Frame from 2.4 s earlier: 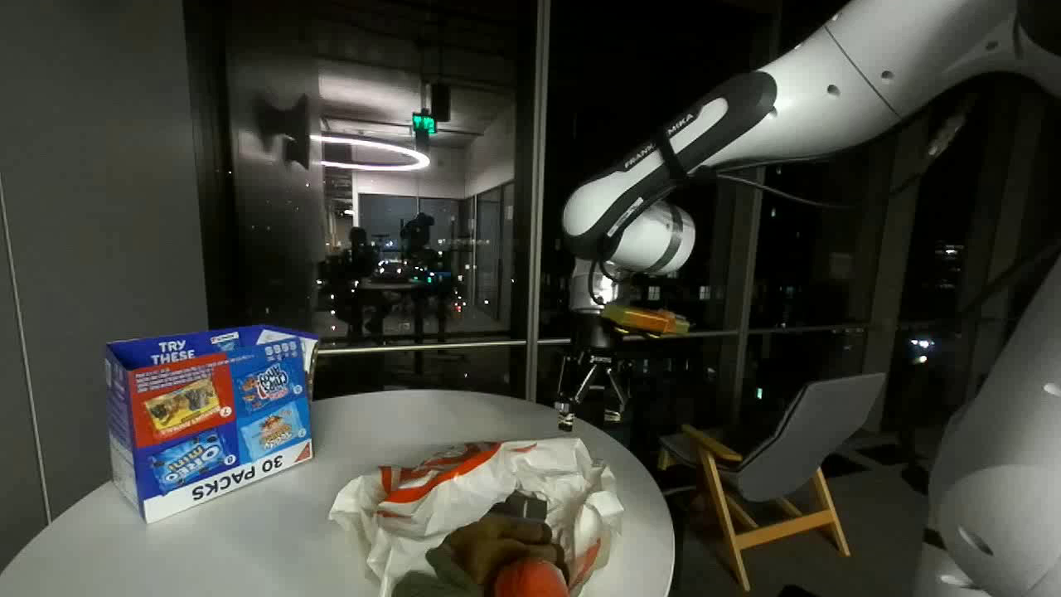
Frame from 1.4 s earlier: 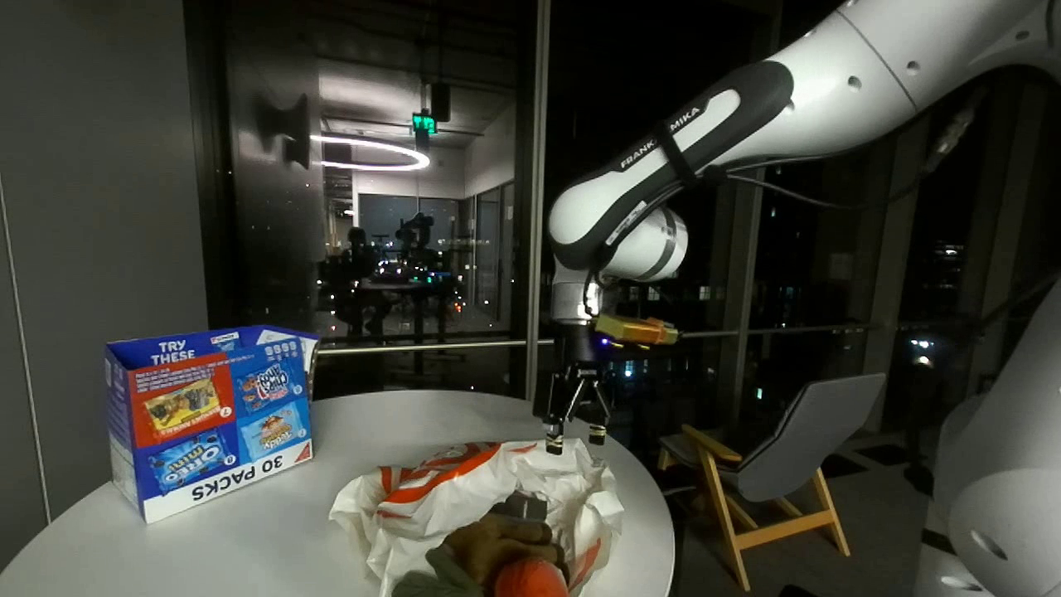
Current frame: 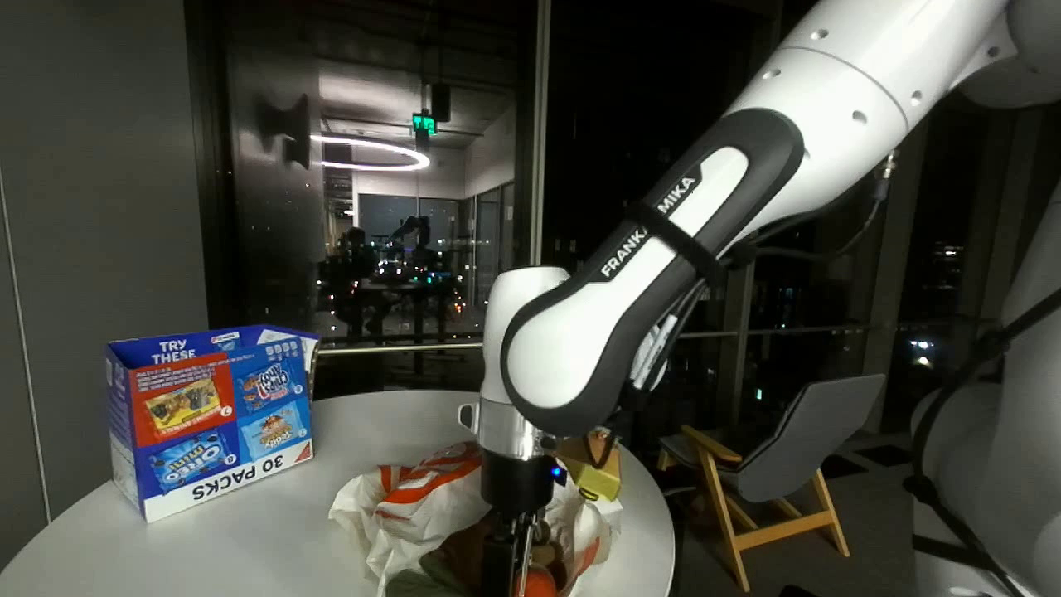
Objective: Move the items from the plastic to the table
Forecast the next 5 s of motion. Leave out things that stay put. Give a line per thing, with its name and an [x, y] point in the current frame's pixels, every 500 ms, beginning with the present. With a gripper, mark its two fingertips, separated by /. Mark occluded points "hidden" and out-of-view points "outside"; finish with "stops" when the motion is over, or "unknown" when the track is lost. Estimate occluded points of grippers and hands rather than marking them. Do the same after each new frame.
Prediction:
orange plush vegetable with green leaves: [489, 582] [478, 575] [487, 558] [471, 520] [377, 469] [279, 460] [284, 522] [286, 564] stops
gripper: [517, 578]/outside [509, 587]/outside [514, 577]/[514, 580] [497, 512]/[496, 515] [385, 451]/[385, 452] [300, 417]/[297, 422] [315, 462]/[303, 486] [323, 478]/[284, 533] [451, 441]/[408, 488] [529, 490]/[479, 522] [518, 531]/[469, 556]

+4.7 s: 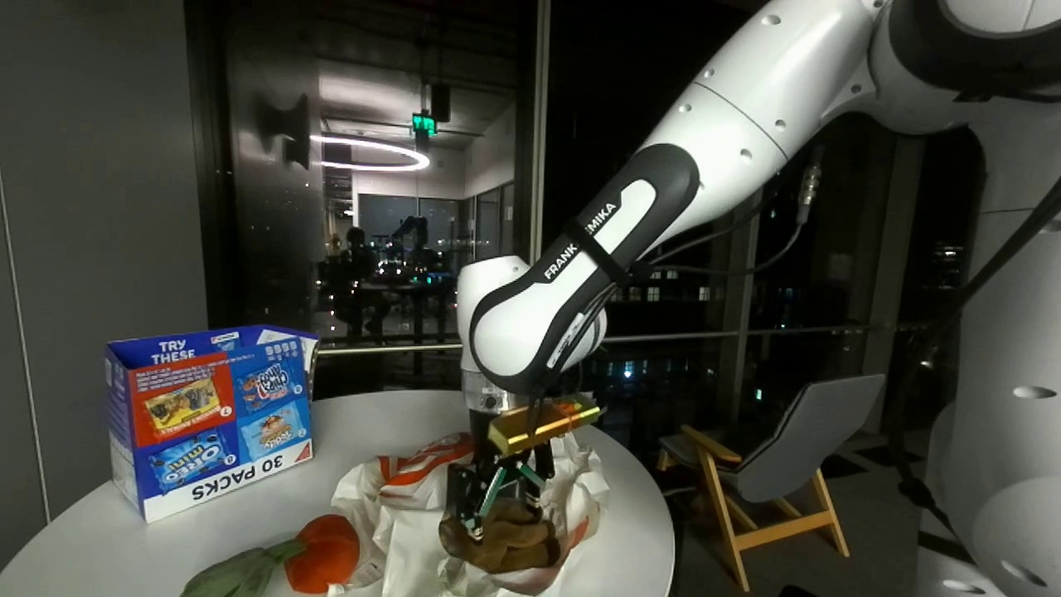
brown plush animal: [499, 534] [500, 527] [502, 518] [508, 495] [483, 473] [373, 455] [274, 443] [248, 475] [244, 525] [237, 517] [237, 517]
gripper: [532, 509]/[480, 538] [508, 536]/[469, 555] [499, 533]/[488, 538] [523, 498]/[517, 503] [543, 487]/[540, 494] [453, 467]/[451, 476] [337, 445]/[334, 455] [300, 475]/[296, 486] [285, 477]/[259, 528] [388, 422]/[344, 474] [514, 449]/[468, 481]

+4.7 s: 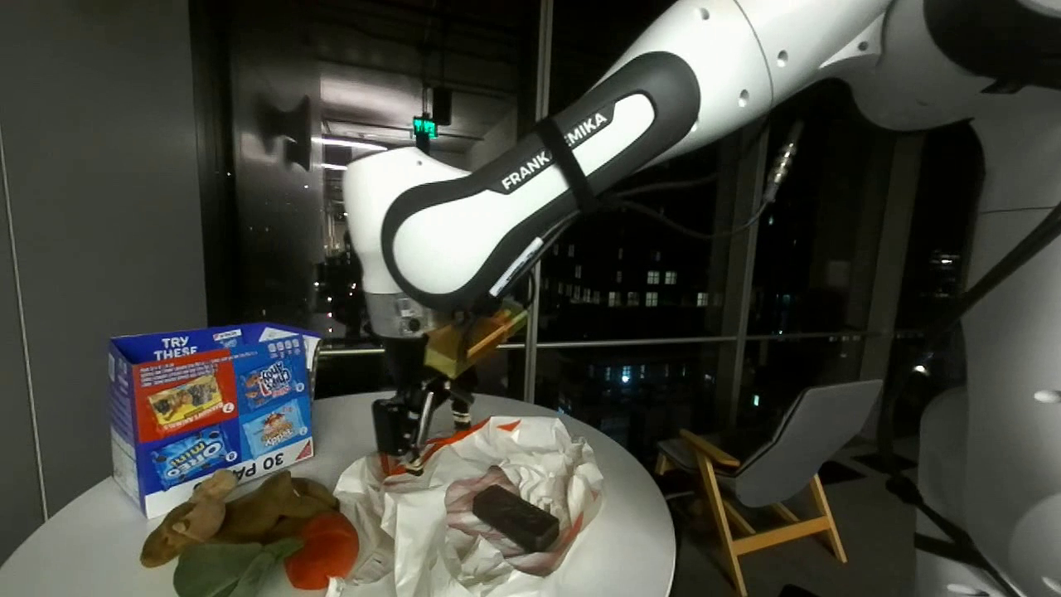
dark rectangular block: [516, 519] [516, 519] [516, 519] [515, 519] [512, 517] [487, 497] [463, 476] [370, 468] [264, 489] [229, 532] [230, 539]
gripper: [458, 426]/[414, 468] [535, 467]/[490, 494] [535, 493]/[493, 520] [536, 516]/[497, 545] [528, 520]/[505, 538] [562, 505]/[544, 527] [528, 471]/[520, 503] [376, 451]/[360, 493] [288, 468]/[269, 508] [260, 467]/[220, 529] [351, 432]/[307, 485]

